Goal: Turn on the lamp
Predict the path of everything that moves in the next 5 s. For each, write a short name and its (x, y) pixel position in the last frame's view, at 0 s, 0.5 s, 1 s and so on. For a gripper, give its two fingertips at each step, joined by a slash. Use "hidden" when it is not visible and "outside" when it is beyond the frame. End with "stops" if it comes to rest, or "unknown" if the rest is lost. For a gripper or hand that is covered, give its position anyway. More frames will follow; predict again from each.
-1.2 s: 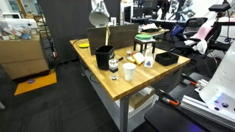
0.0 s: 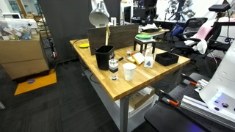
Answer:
gripper: (151, 24)/(144, 26) (145, 27)/(139, 29) (145, 26)/(139, 29) (137, 25)/(132, 28) (129, 31)/(124, 34) (126, 33)/(122, 36) (125, 34)/(121, 37) (125, 38)/(120, 41) (123, 43)/(118, 46) (123, 47)/(118, 50) (121, 48)/(119, 50)

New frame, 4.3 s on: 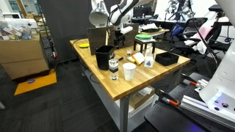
gripper: (123, 45)/(118, 49) (122, 47)/(118, 50) (120, 50)/(120, 50) (121, 52)/(121, 52) (121, 55)/(121, 55) (121, 56)/(121, 56) (121, 58)/(121, 58) (121, 57)/(120, 57) (118, 51)/(118, 51) (125, 51)/(125, 51) (129, 47)/(129, 47)

